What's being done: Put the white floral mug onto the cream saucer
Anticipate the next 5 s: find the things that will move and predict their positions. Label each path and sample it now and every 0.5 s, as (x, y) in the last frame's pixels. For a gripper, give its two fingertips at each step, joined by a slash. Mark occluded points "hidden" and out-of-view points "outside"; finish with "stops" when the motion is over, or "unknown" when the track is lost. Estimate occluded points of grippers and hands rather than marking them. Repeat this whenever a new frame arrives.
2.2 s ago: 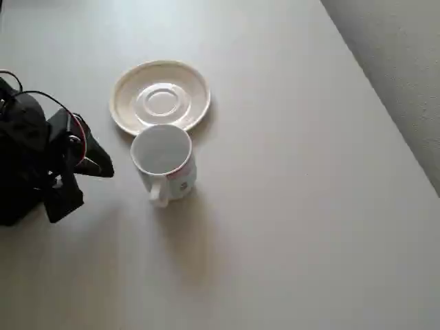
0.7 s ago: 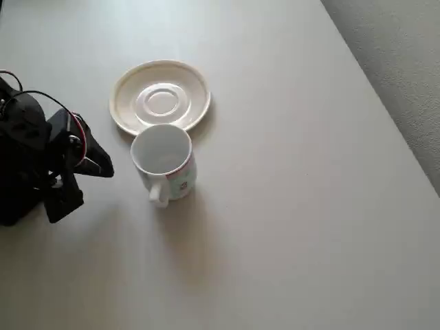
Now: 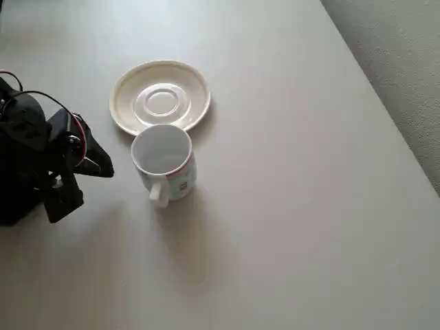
white floral mug: (164, 163) (164, 163) (164, 163) (164, 163) (164, 163) (162, 162) (160, 161) (147, 149) (135, 115) (137, 89) (142, 81)
black robot gripper: (111, 177)/(113, 173) (111, 171)/(114, 167) (111, 167)/(115, 162) (112, 168)/(123, 160) (113, 151)/(141, 140) (122, 157)/(144, 147) (132, 168)/(143, 161) (125, 161)/(130, 156) (114, 127)/(119, 121) (120, 106)/(125, 100) (126, 103)/(133, 93)

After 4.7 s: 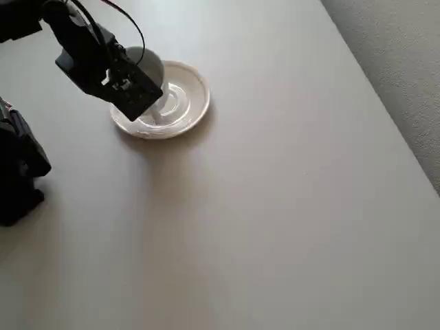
white floral mug: (140, 82) (144, 81) (149, 79) stops
black robot gripper: (124, 102)/(129, 96) (128, 103)/(136, 91) (133, 104)/(143, 87) (130, 105)/(139, 88) (117, 106)/(120, 98) (112, 124)/(113, 120) (112, 155)/(115, 151) (113, 179)/(115, 176) stops

